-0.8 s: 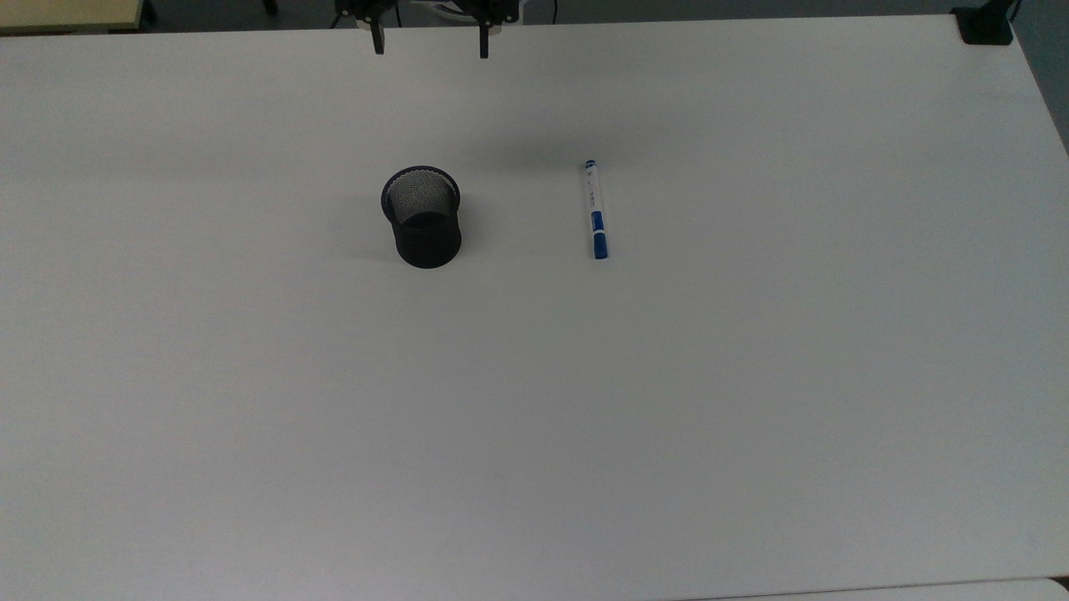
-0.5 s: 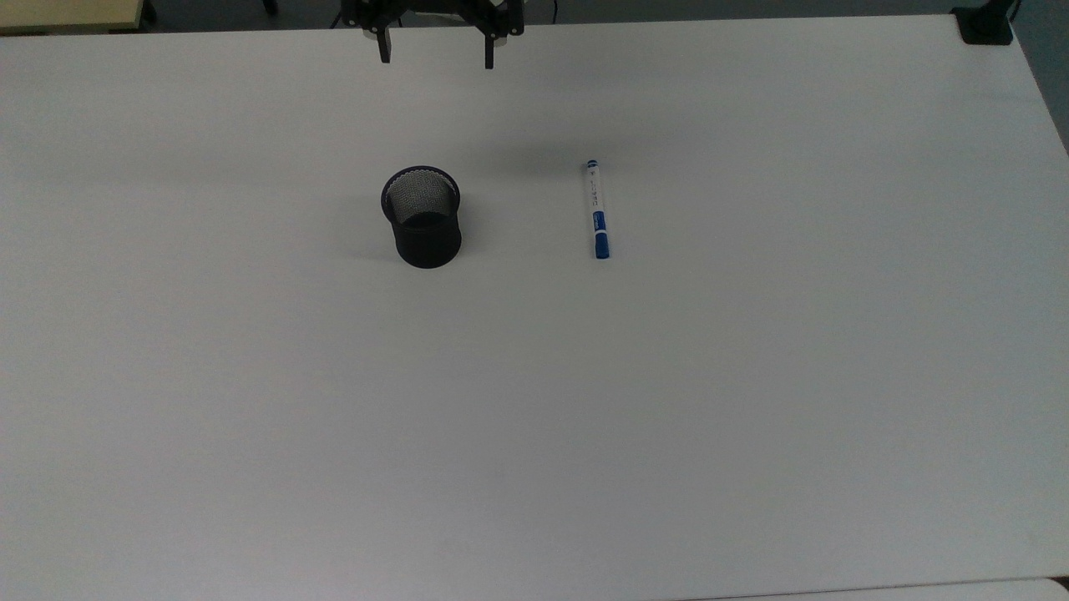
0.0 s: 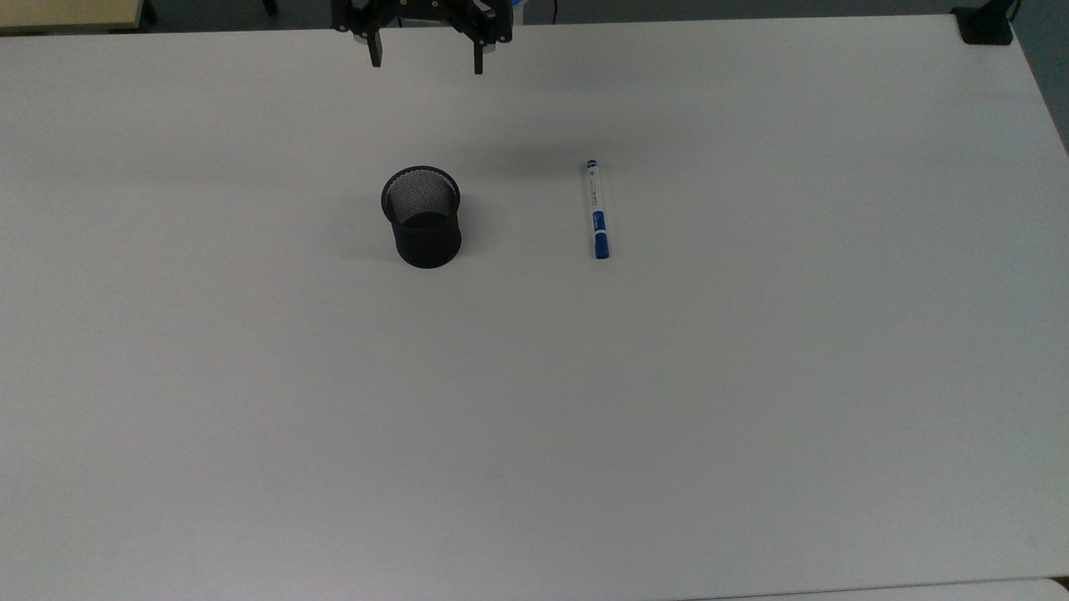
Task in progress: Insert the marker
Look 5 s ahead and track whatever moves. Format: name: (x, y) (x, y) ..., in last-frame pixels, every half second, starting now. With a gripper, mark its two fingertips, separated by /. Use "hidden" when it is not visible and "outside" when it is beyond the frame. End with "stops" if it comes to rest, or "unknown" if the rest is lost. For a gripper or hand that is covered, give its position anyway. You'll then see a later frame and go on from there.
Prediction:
blue and white marker: (596, 209) (596, 209) (596, 209) (596, 209) (597, 209) (600, 215) (510, 210) (414, 202) (389, 201) (411, 204) (422, 209)
gripper: (383, 63)/(474, 69) (455, 127)/(535, 125) (513, 181)/(587, 179) (558, 220)/(614, 220) (578, 248)/(617, 250) (591, 254)/(604, 255) (509, 257)/(525, 260) (367, 217)/(384, 220) (369, 237)/(385, 240) (403, 239)/(421, 242) (399, 233)/(451, 240)

